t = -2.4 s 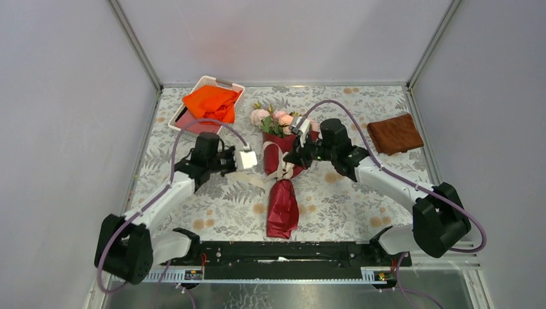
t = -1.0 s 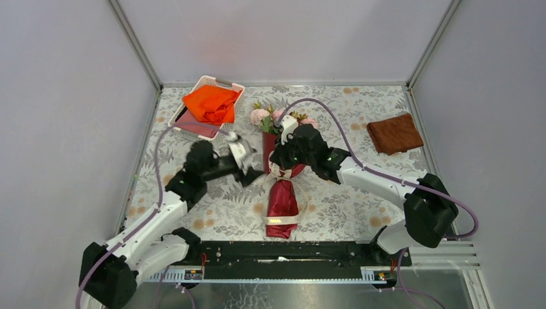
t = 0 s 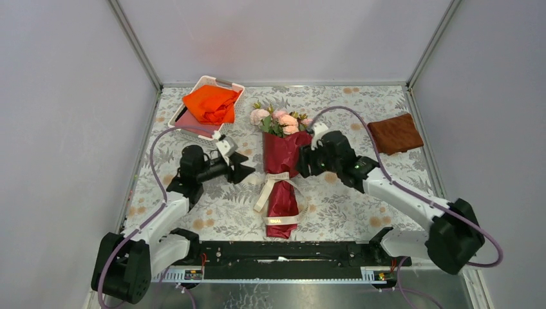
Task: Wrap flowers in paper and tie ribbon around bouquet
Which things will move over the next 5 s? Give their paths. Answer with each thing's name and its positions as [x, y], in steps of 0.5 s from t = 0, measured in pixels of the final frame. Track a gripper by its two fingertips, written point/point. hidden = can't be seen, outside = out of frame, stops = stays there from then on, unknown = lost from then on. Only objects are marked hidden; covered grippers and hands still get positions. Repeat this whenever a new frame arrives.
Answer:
robot's left gripper: [250, 158]/[256, 168] [266, 172]/[268, 185] [268, 171]/[270, 184] [280, 172]/[283, 191] [284, 175]/[288, 198] [285, 176]/[291, 196] [288, 183]/[290, 189] [287, 186]/[287, 186] stops
robot's right gripper: [293, 169]/[305, 163] [298, 194]/[310, 190] [299, 199]/[310, 194] [304, 192]/[304, 192] [288, 197]/[288, 197] [282, 189]/[282, 189] [281, 183]/[281, 183] [281, 183]/[283, 182] [286, 180]/[297, 173] [283, 183]/[286, 179] [285, 184]/[285, 184]

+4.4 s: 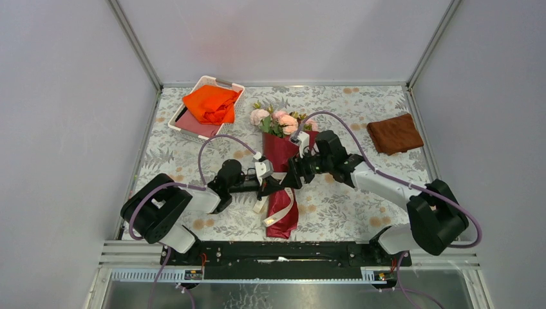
robot's left gripper: [285, 186]/[285, 186] [286, 187]/[286, 187] [282, 182]/[285, 200] [279, 188]/[282, 195] [281, 189]/[281, 189] stops
robot's right gripper: [282, 184]/[289, 175] [284, 182]/[284, 182] [286, 188]/[286, 188] [280, 192]/[280, 192] [281, 177]/[284, 176] [282, 175]/[288, 171] [285, 176]/[285, 176] [283, 169]/[283, 169] [282, 175]/[282, 175] [280, 157]/[281, 156] [285, 169]/[285, 169]

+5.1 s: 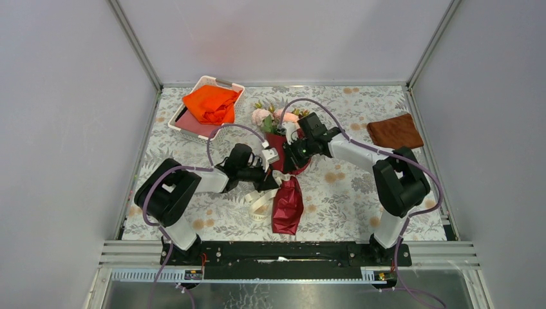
cream ribbon: [265, 196] [265, 200] [265, 199] [266, 199] [266, 198] [268, 198] [269, 197] [270, 194] [274, 187] [281, 177] [287, 172]
robot's left gripper: [279, 185]/[279, 185] [278, 187]/[278, 187] [278, 185]/[278, 185] [280, 182]/[280, 182] [281, 182]/[281, 183] [276, 183]/[276, 193] [262, 185]/[260, 201] [253, 193]/[251, 205] [251, 183]/[251, 183] [244, 161]/[244, 161] [240, 159]/[240, 159]
robot's right gripper: [284, 171]/[284, 171] [278, 178]/[279, 178] [278, 177]/[279, 176] [278, 177]/[279, 175] [279, 174]/[279, 174] [282, 172]/[282, 172] [283, 171]/[283, 171] [284, 169]/[284, 169] [294, 163]/[294, 163] [326, 176]/[326, 176] [337, 182]/[337, 182]

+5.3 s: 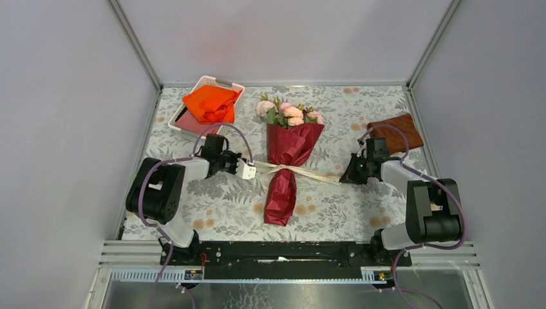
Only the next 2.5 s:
robot's left gripper: [240, 159]/[240, 159] [240, 162]/[240, 162] [240, 177]/[240, 177] [235, 181]/[235, 181] [214, 143]/[233, 161] [186, 152]/[210, 151]
robot's right gripper: [341, 180]/[341, 180] [343, 180]/[343, 180] [351, 167]/[351, 167] [351, 176]/[351, 176] [375, 125]/[400, 134] [383, 140]/[407, 151]

